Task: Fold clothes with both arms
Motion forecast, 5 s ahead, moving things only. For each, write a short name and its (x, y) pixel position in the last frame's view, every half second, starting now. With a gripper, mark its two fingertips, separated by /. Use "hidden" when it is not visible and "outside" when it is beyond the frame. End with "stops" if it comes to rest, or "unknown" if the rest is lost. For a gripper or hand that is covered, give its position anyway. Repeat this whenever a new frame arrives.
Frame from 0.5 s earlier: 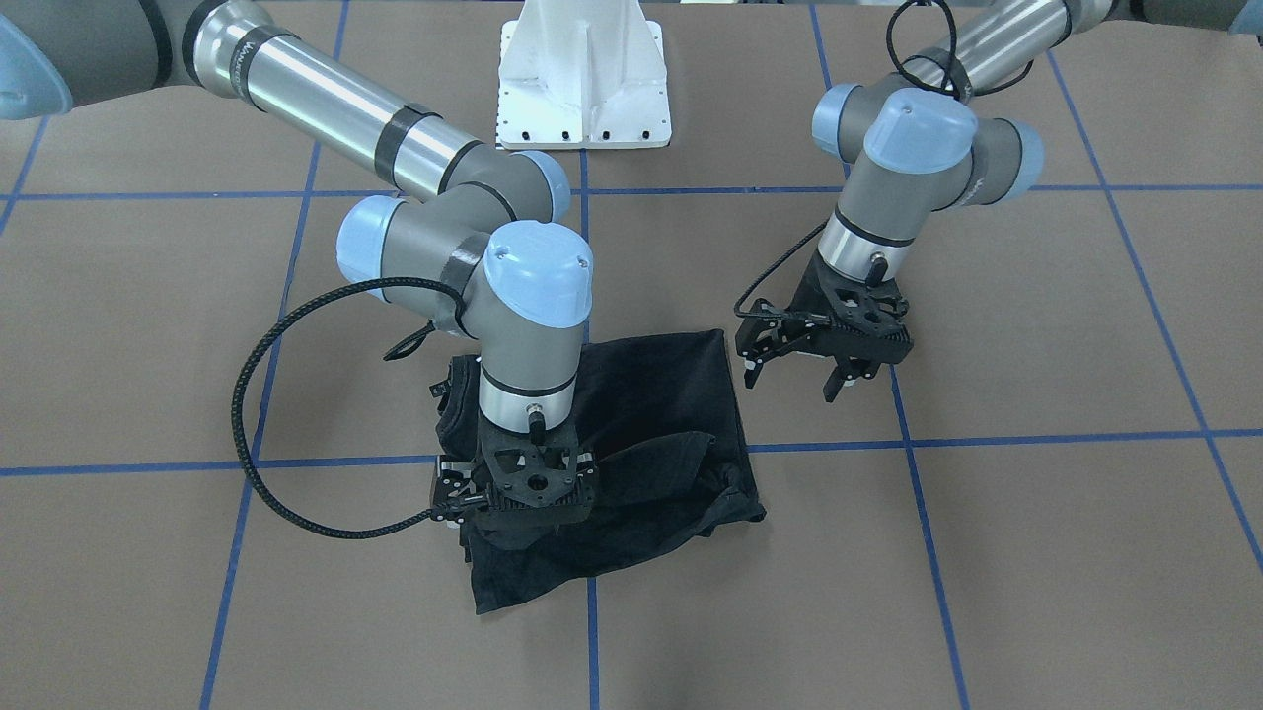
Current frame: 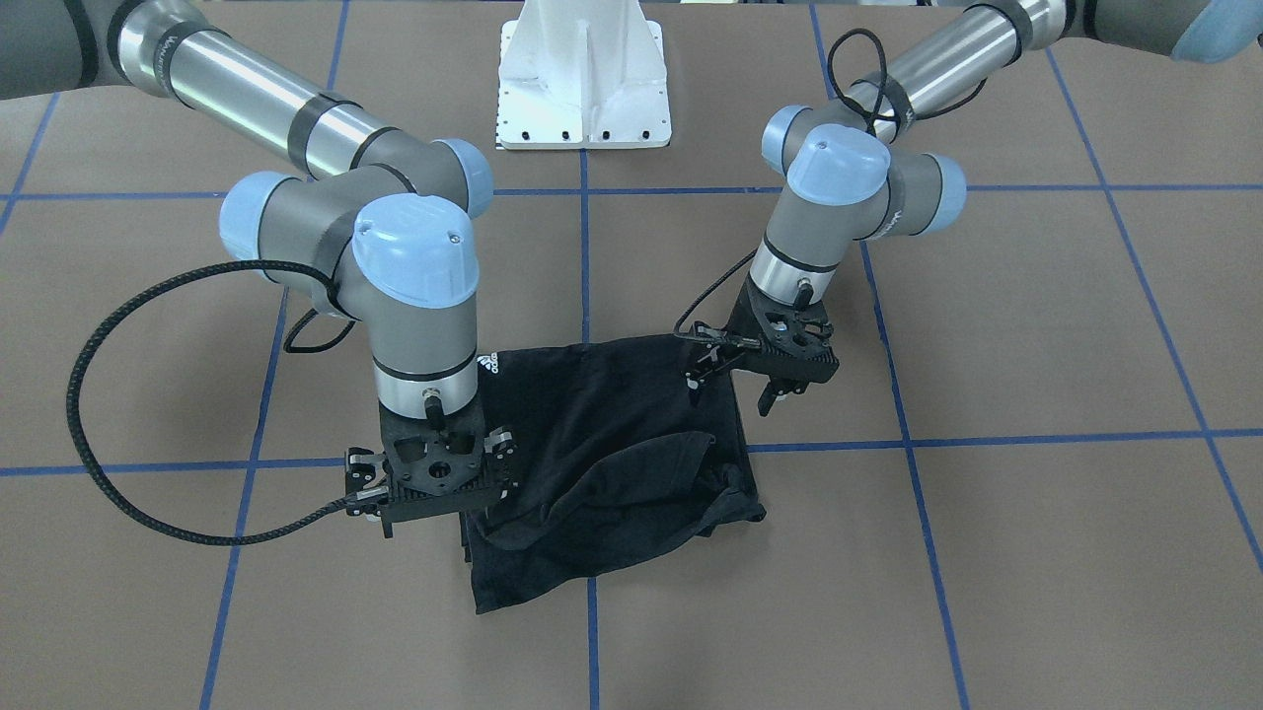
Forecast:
robot's left gripper: (763, 409)/(696, 399) (711, 435)/(675, 429) (686, 452)/(686, 452) (711, 548)/(711, 548) (747, 595)/(730, 595) (840, 529)/(755, 516) (1029, 409)/(931, 384) outside/(1170, 341) outside outside outside
robot's right gripper: (488, 513)/(396, 530) (465, 505)/(373, 523) (462, 504)/(370, 523) (459, 504)/(368, 522) (461, 501)/(370, 519) (406, 504)/(312, 521) (195, 443)/(87, 466) outside outside stops

